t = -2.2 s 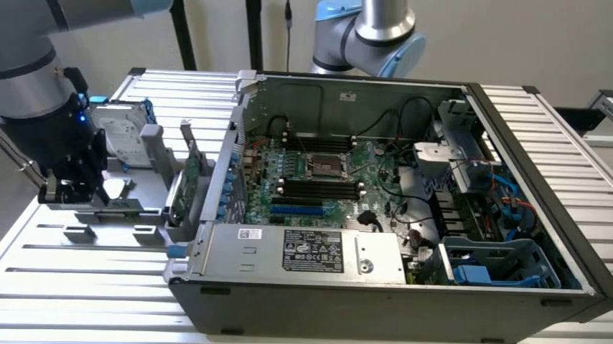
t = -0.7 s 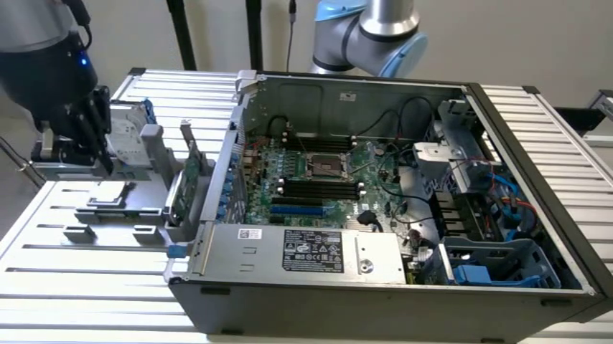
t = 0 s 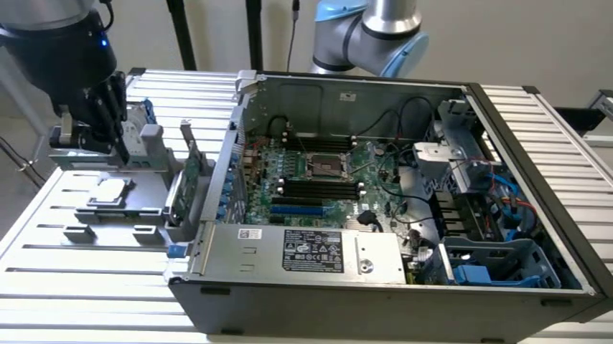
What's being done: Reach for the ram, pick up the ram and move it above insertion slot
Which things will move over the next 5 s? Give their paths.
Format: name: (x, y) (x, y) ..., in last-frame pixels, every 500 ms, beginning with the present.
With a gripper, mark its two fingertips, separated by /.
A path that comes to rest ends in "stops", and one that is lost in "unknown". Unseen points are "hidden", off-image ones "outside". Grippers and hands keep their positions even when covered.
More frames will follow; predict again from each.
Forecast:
green RAM stick: (109, 162) (121, 156) (133, 150) (145, 143) (158, 135) (172, 131) (185, 128) (200, 126) (214, 123) (228, 120) (242, 117)
black robot gripper: (124, 162)/(126, 157) (136, 156)/(138, 151) (148, 150)/(150, 144) (160, 143)/(163, 137) (173, 136)/(175, 130) (185, 133)/(187, 127) (197, 130)/(199, 125) (211, 127)/(212, 122) (224, 124)/(225, 118) (238, 120)/(239, 115) (253, 117)/(254, 111)

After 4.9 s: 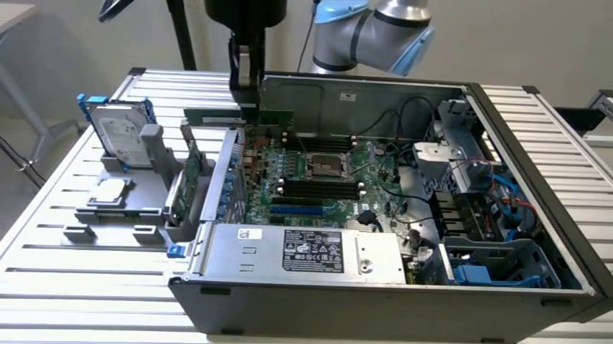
green RAM stick: (239, 118) (252, 114) (266, 109) (280, 105) (296, 104) (310, 101) (322, 100) (327, 99) (330, 97) (332, 96) (334, 95)
black robot gripper: (250, 118)/(251, 112) (264, 114)/(264, 108) (277, 109)/(278, 104) (291, 106)/(292, 100) (306, 104)/(307, 99) (321, 102)/(322, 96) (333, 101)/(334, 95) (338, 99)/(339, 94) (341, 98)/(341, 92) stops

